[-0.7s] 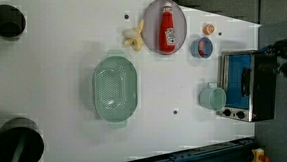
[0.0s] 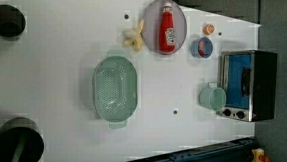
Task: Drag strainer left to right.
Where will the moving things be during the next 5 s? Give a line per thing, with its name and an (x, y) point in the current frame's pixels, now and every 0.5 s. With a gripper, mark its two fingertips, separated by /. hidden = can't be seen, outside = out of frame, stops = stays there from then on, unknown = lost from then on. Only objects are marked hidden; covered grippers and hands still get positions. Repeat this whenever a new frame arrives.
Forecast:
green oval strainer: (115, 89) (115, 89) (115, 89) (115, 89) (115, 89) (117, 91) (122, 90) (134, 87) (152, 88) (167, 88) (177, 86)
black robot gripper: outside outside (132, 94)/(147, 114) (128, 90)/(138, 110) (122, 84)/(127, 105) (120, 86)/(125, 107) (127, 81)/(131, 101) (142, 77)/(144, 97) (157, 78)/(158, 97) (171, 78)/(172, 96) (181, 76)/(182, 94)

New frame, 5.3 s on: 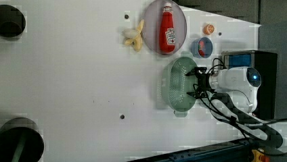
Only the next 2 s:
green oval strainer: (181, 85) (189, 86) (195, 87) stops
black robot gripper: (185, 75)/(186, 93) (191, 76)/(193, 94) (199, 76)/(202, 93) (212, 70)/(217, 88) (220, 67)/(228, 85)

